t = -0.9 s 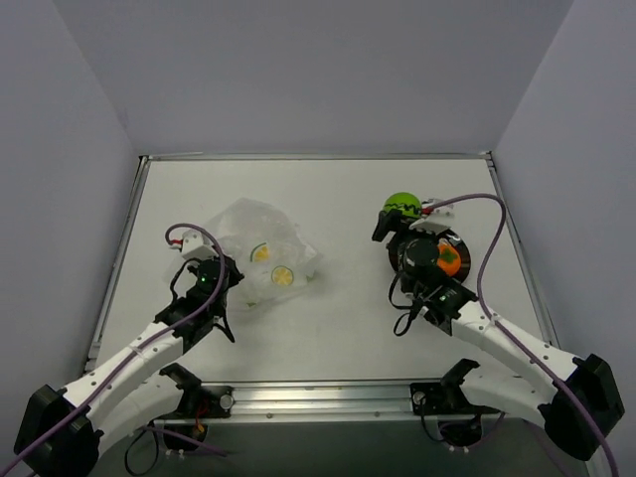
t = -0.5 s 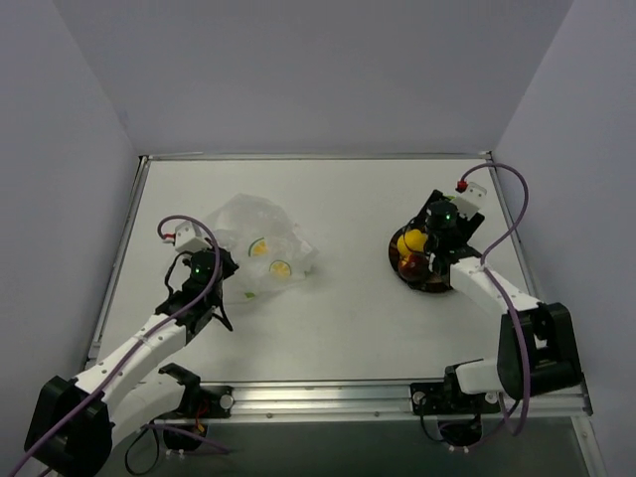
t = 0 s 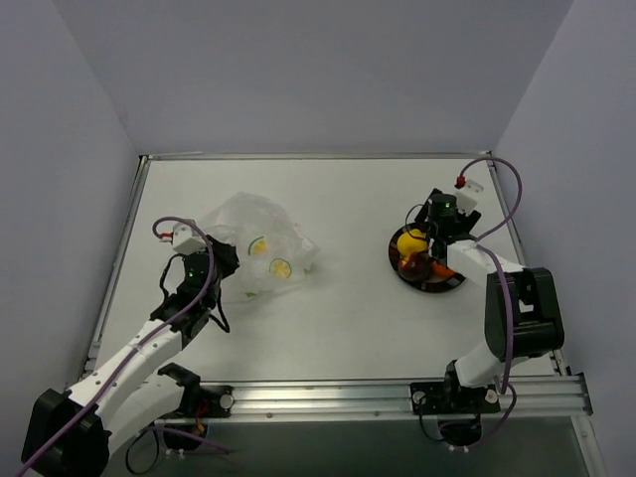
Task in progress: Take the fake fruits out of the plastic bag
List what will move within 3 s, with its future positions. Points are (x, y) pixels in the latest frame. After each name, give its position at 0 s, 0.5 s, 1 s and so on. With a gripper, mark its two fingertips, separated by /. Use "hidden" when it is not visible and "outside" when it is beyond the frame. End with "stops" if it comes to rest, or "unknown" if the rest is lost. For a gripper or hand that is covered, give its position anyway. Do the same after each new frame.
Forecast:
robot's left gripper: (229, 243)/(232, 242) (220, 249)/(236, 240) (216, 253)/(237, 241) (206, 256)/(231, 242) (191, 248)/(216, 235) (150, 248)/(181, 243) (120, 269)/(156, 265)
robot's right gripper: (430, 214)/(451, 226) (423, 219)/(444, 231) (422, 224)/(444, 236) (422, 217)/(450, 234) (439, 188)/(468, 209) (487, 204)/(515, 221) (506, 222)/(534, 239)

